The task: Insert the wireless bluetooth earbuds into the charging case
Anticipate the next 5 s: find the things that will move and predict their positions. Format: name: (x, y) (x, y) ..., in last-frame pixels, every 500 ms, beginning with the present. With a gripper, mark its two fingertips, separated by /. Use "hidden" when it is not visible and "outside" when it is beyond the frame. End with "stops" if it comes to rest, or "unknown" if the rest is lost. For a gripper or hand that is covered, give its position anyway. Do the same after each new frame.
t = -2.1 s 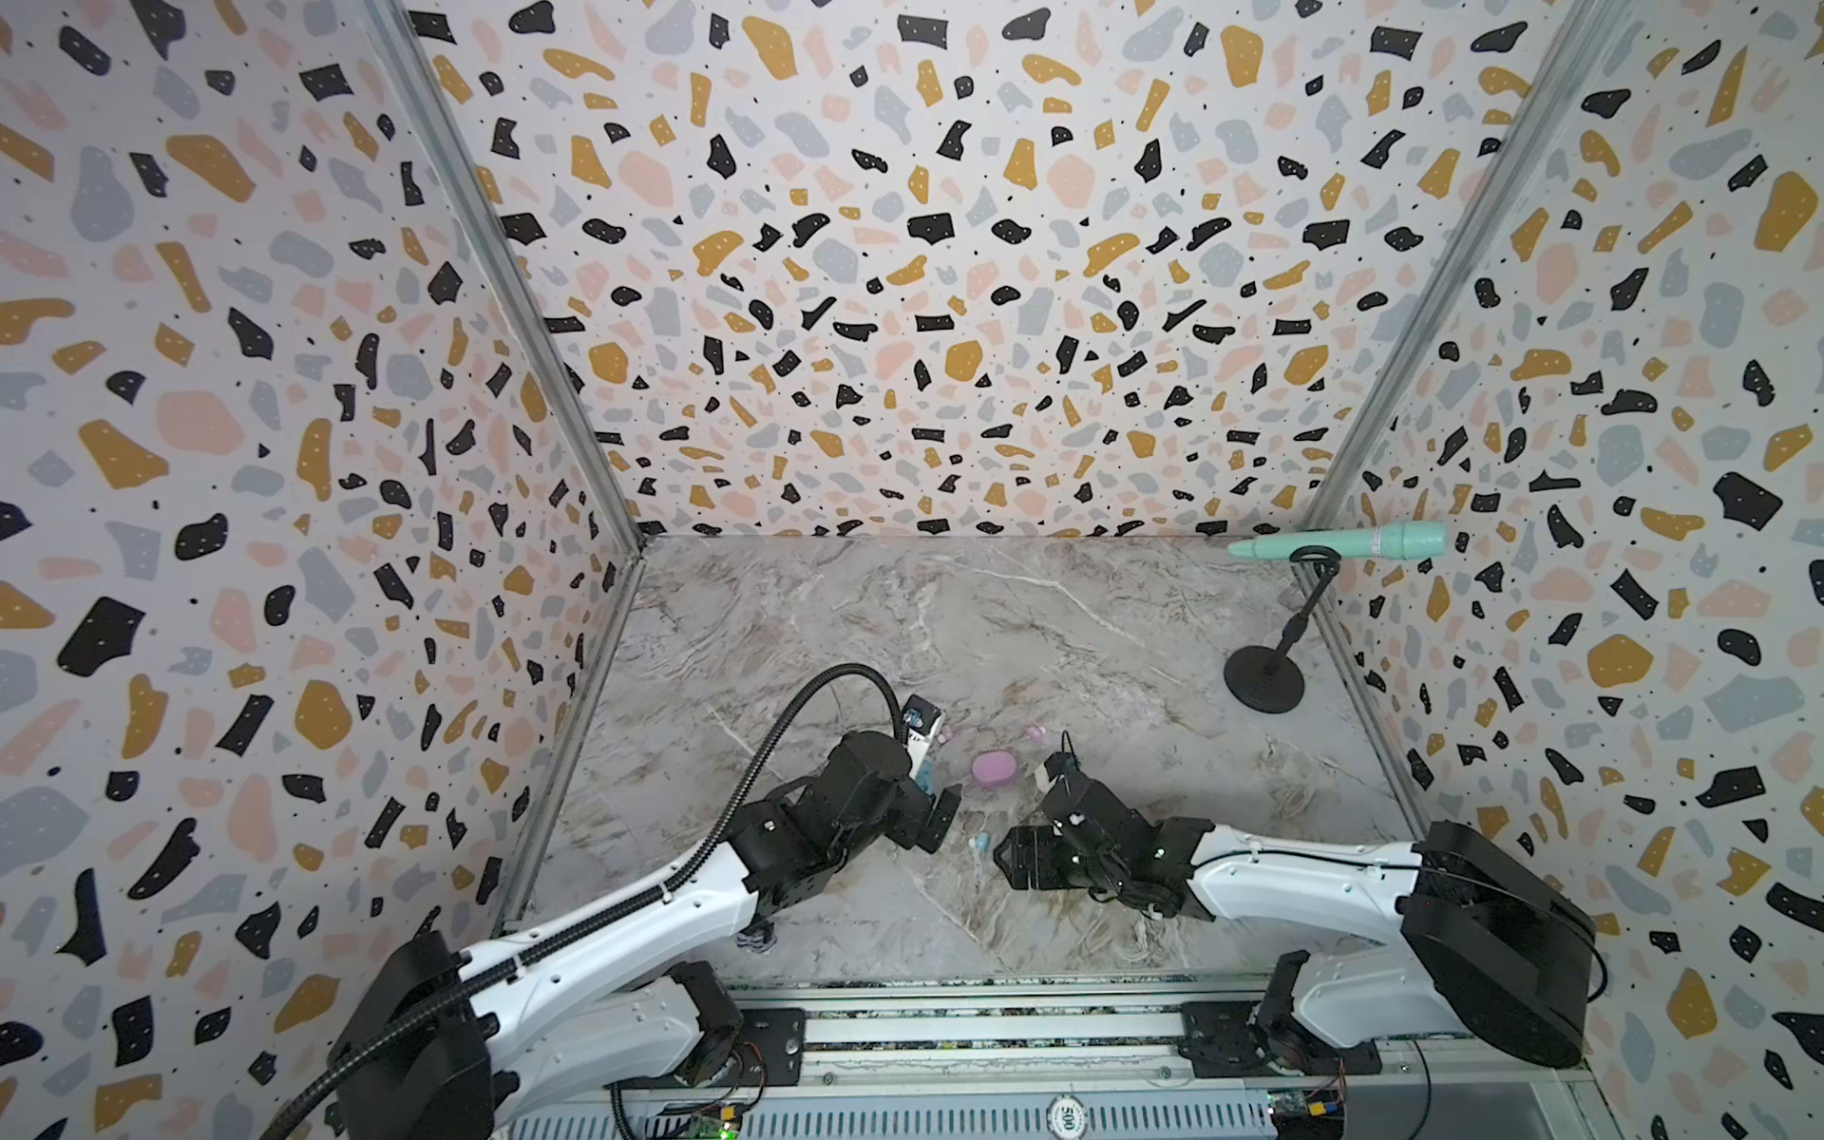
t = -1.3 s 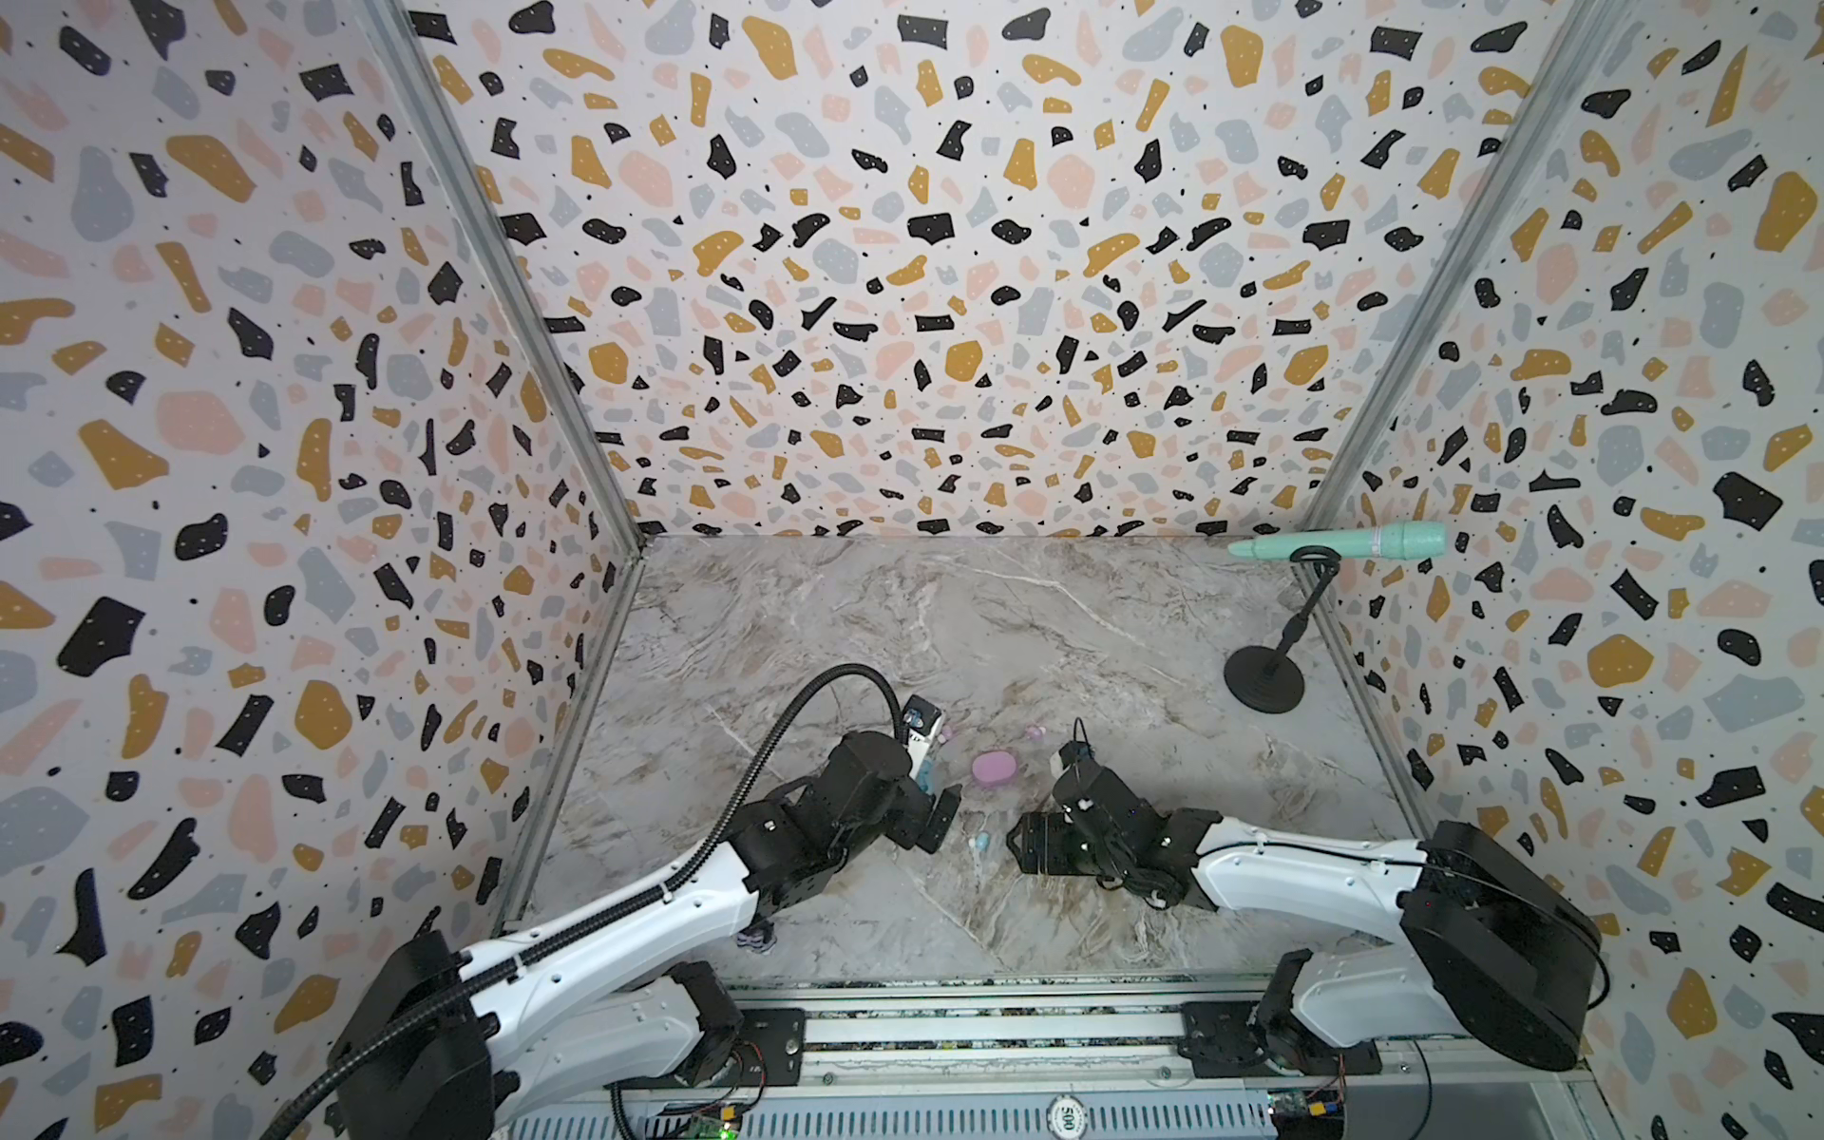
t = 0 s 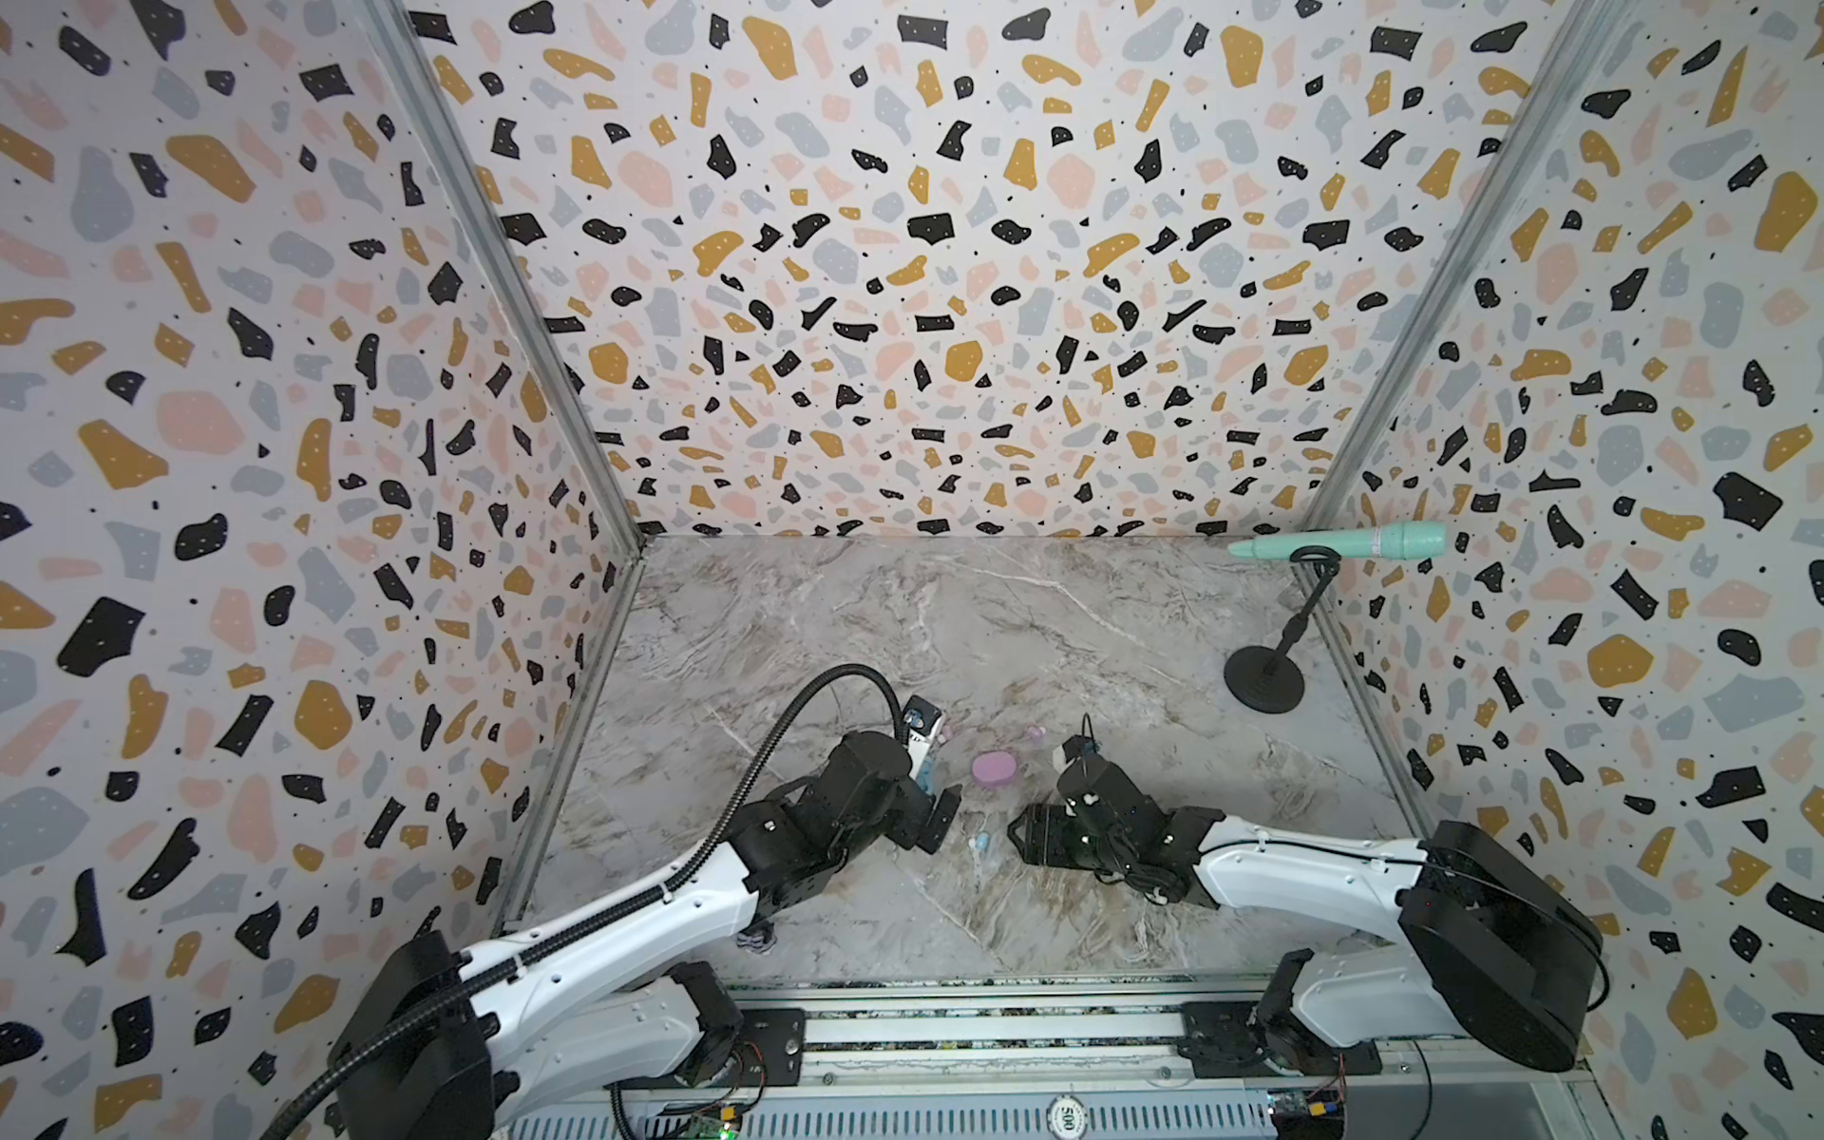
robot's right gripper: (1007, 826)/(1046, 833) (1015, 826)/(1048, 830) (1019, 826)/(1057, 827) (1009, 821)/(1046, 819) (1008, 827)/(1044, 825) (1007, 841)/(1042, 839) (1008, 833)/(1044, 830) (995, 848)/(1031, 845) (973, 869)/(1008, 865) (1004, 836)/(1038, 835) (1013, 844)/(1040, 843)

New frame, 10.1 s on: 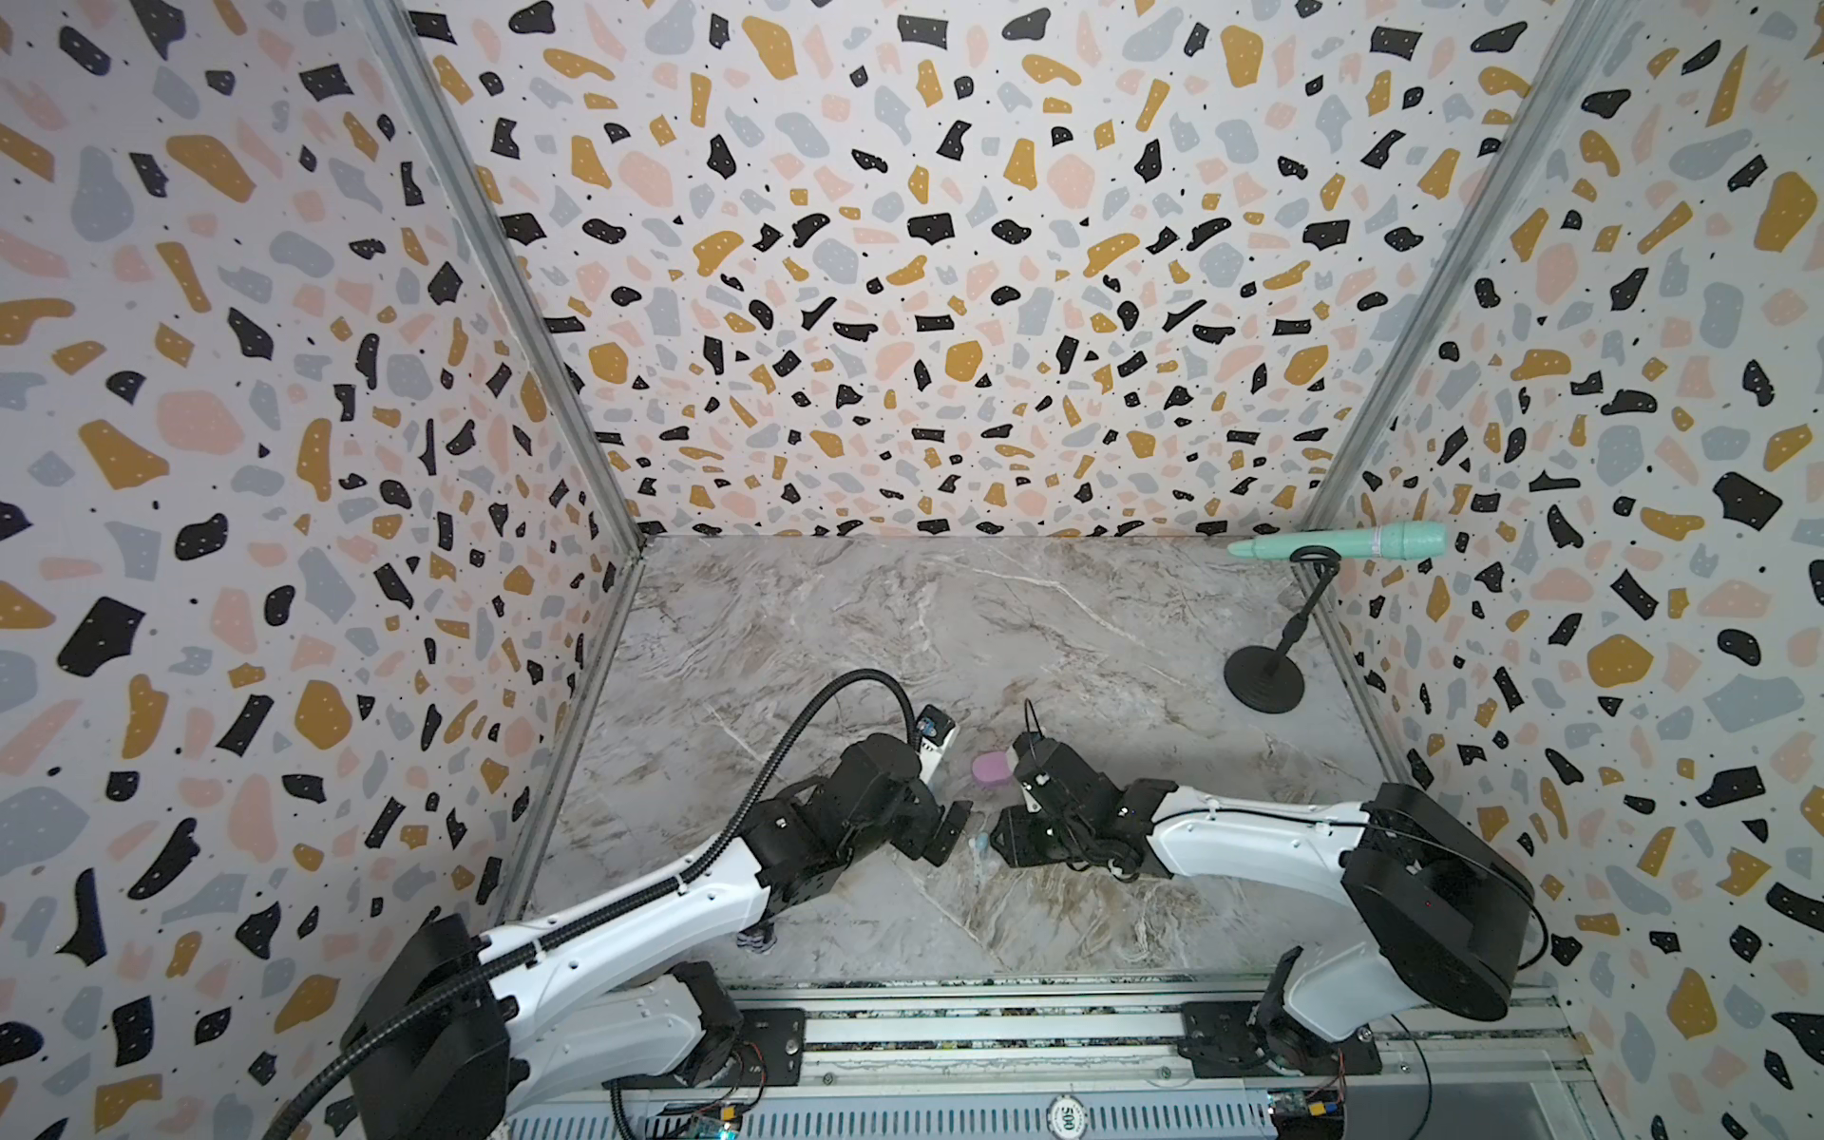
robot's right gripper: (986, 837)/(1007, 836) (965, 834)/(987, 833) (964, 839)/(985, 838) (965, 843)/(987, 842) (967, 844)/(990, 843) (974, 848)/(997, 847) (987, 851)/(1011, 849) (1004, 848)/(1029, 847) (1025, 832)/(1052, 832) stops

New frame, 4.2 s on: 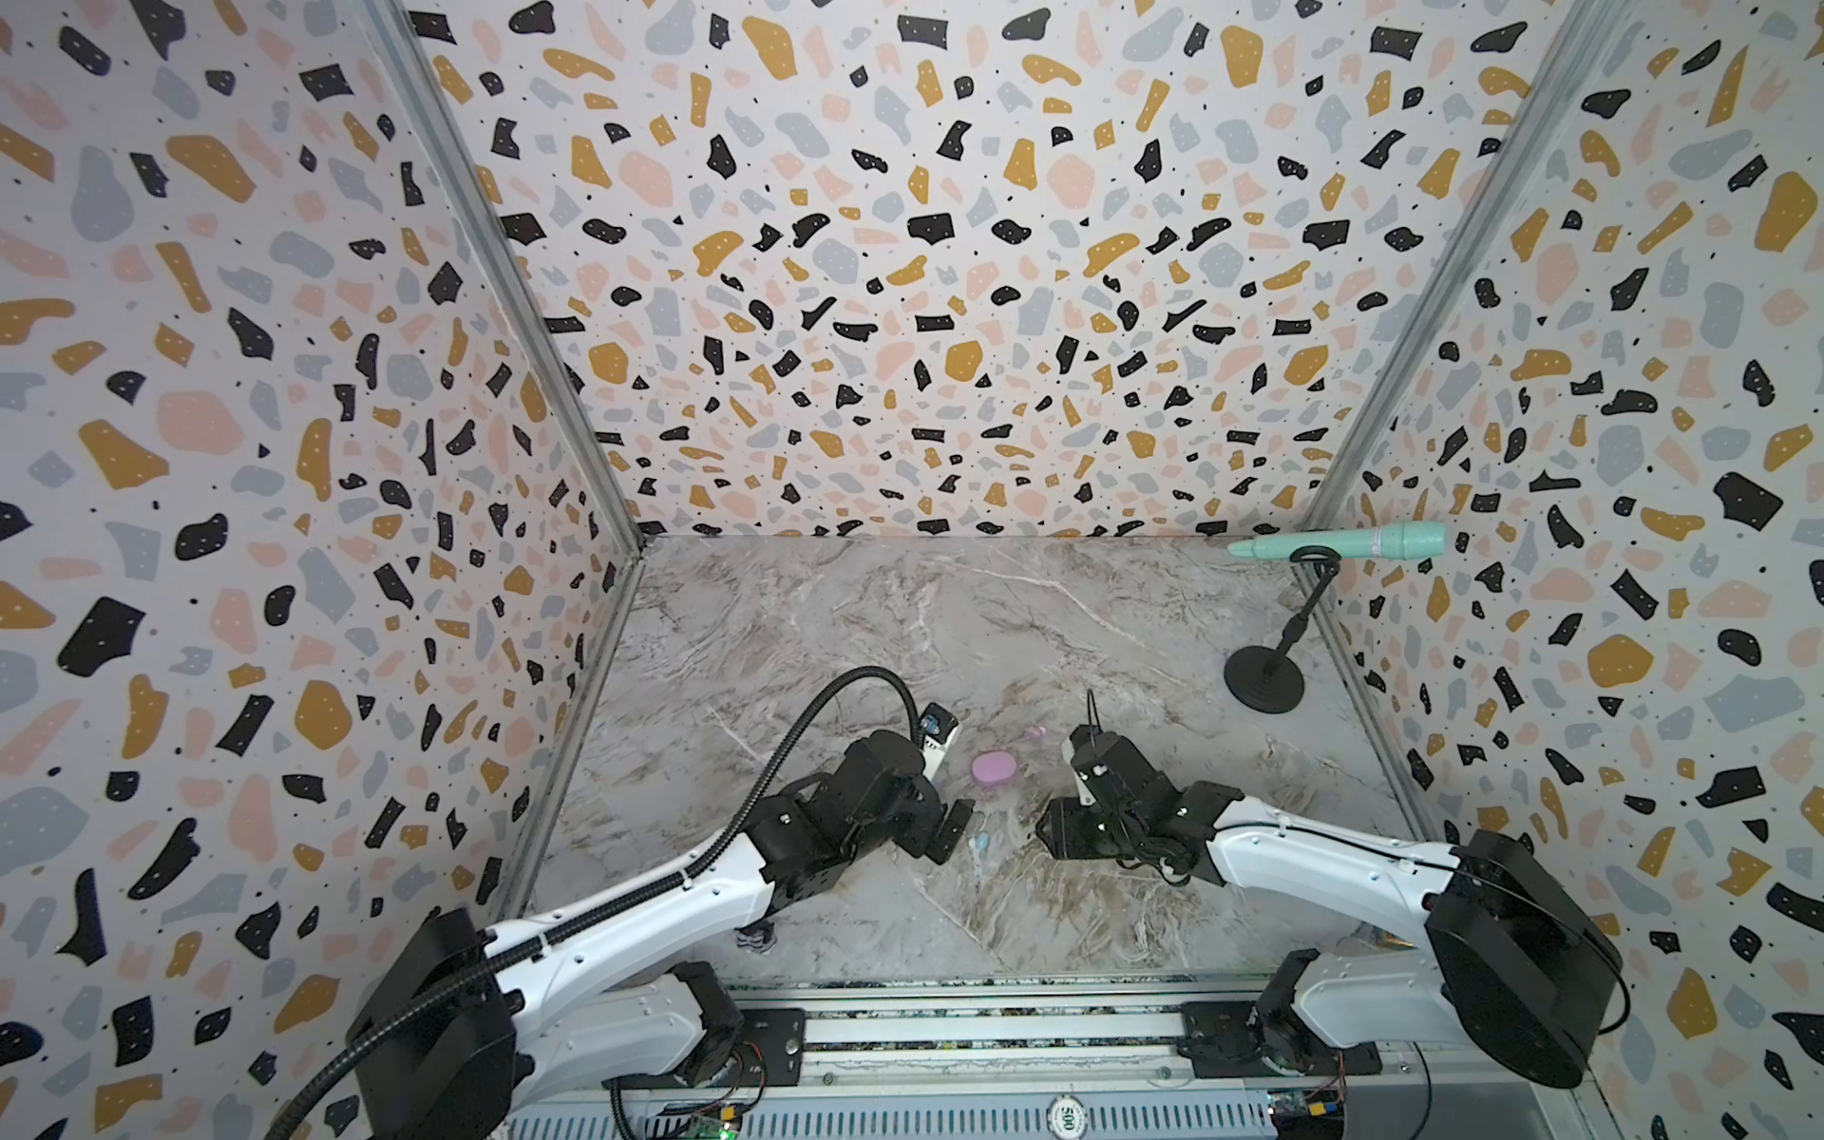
light blue earbud: (977, 841) (977, 841) (977, 841) (977, 841) (1000, 843) (1026, 846) (1018, 846) (977, 841) stops
robot's right gripper: (1032, 827)/(1060, 828) (1023, 826)/(1051, 827) (1016, 842)/(1043, 842) (987, 862)/(1014, 861) (988, 847)/(1016, 846) (1031, 825)/(1053, 823) (1022, 837)/(1039, 831) (1017, 842)/(1032, 836) (1011, 847)/(1022, 842) stops

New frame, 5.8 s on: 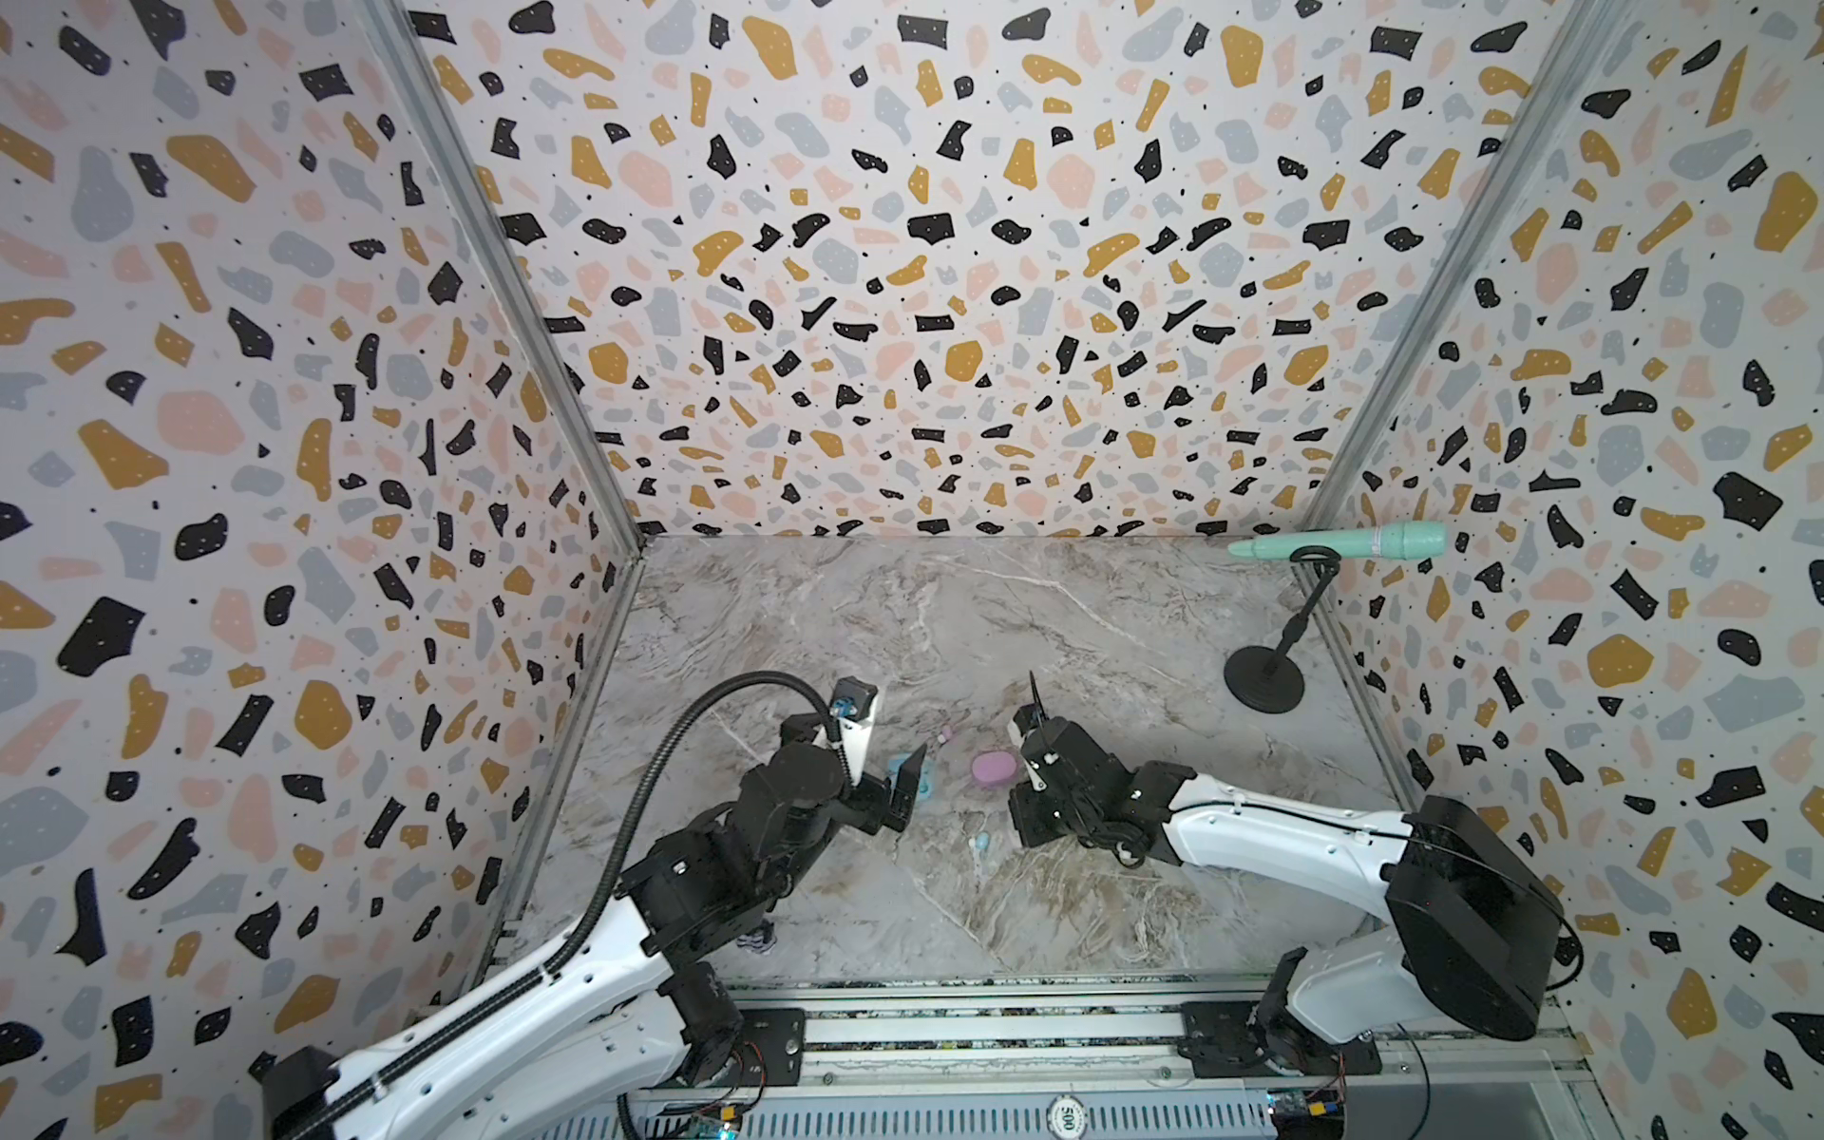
robot's left gripper: (842, 713)/(921, 748) (737, 726)/(830, 729) (734, 727)/(826, 729) (727, 727)/(819, 728) (667, 736)/(763, 720) stops
robot's right gripper: (1005, 805)/(1014, 802) (955, 791)/(964, 788) (931, 783)/(940, 780) (921, 768)/(930, 765) (917, 769)/(925, 765) (912, 766)/(920, 763) (912, 770)/(920, 766) (909, 773)/(920, 768) (905, 777)/(919, 770) stops

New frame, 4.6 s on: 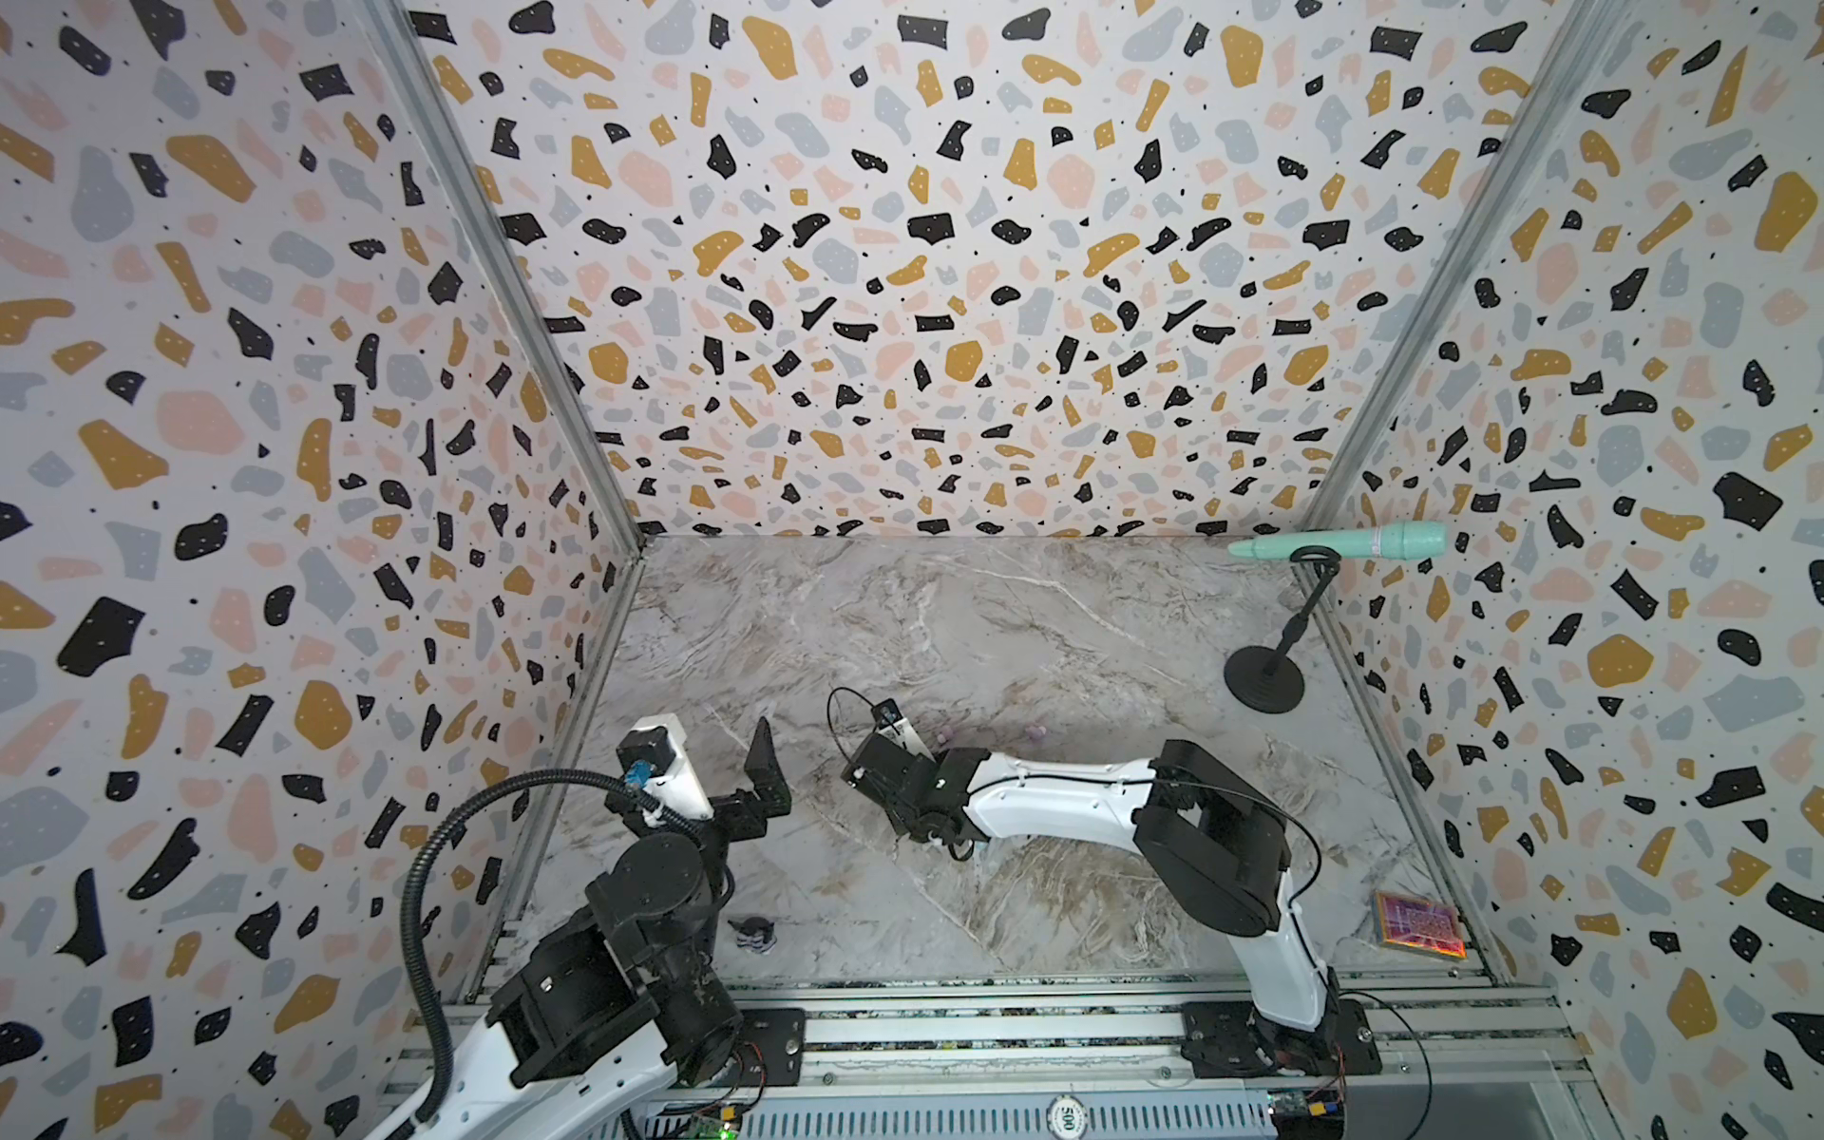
robot's left gripper: (671, 737)/(767, 722) (671, 736)/(767, 722) (671, 736)/(767, 722) (671, 736)/(767, 722) (686, 733)/(781, 723) (807, 743)/(889, 761) (825, 792)/(901, 796) stops
robot's right gripper: (902, 780)/(919, 773) (898, 784)/(917, 776) (893, 783)/(913, 775) (891, 786)/(912, 777) (917, 774)/(971, 759) (970, 818)/(1021, 818) (966, 840)/(1009, 842) (968, 835)/(999, 840) stops

